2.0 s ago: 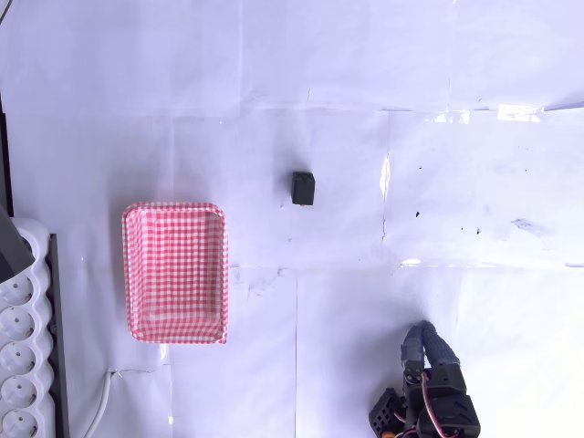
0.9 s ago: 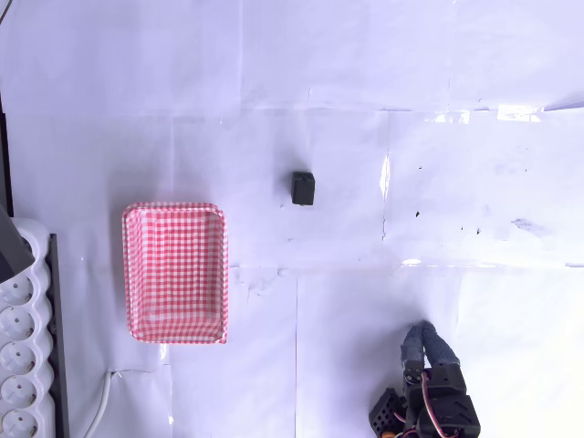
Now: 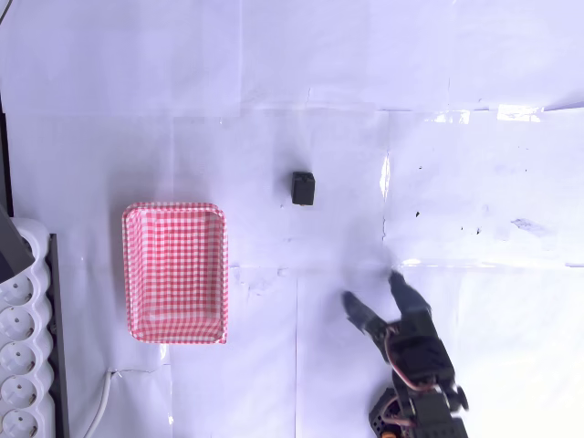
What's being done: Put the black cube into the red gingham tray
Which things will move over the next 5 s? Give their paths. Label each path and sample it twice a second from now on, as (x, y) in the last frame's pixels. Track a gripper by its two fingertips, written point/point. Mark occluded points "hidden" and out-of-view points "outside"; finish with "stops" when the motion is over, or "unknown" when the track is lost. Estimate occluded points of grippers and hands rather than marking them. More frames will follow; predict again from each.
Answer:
black cube: (303, 188) (303, 188) (303, 188) (303, 188) (303, 188) (303, 188) (303, 188) (307, 182) (311, 181) (291, 201) (235, 242)
robot gripper: (346, 293)/(394, 272) (308, 275)/(374, 232) (291, 258)/(358, 209) (278, 244)/(348, 184) (266, 229)/(337, 167) (258, 219)/(328, 157) (261, 203)/(324, 155) (279, 181)/(322, 156) (290, 179)/(325, 162) (272, 203)/(307, 188) (221, 247)/(252, 228)

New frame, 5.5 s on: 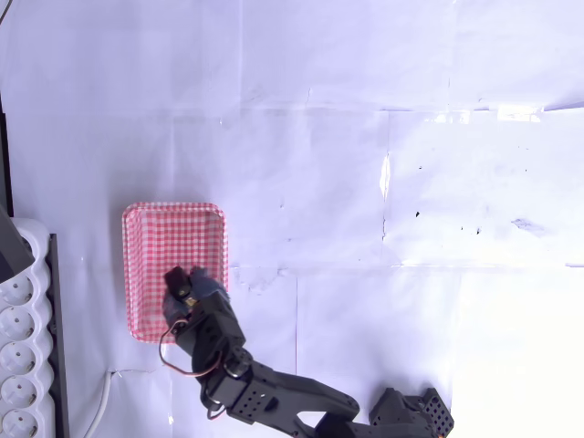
black cube: (178, 282) (158, 273) stops
robot gripper: (169, 291)/(196, 268) (151, 298)/(191, 259) (131, 320)/(182, 266) (214, 373)/(281, 302) (385, 327)/(411, 306) (417, 320)/(434, 311) (415, 323)/(429, 316) (413, 327)/(425, 321) stops

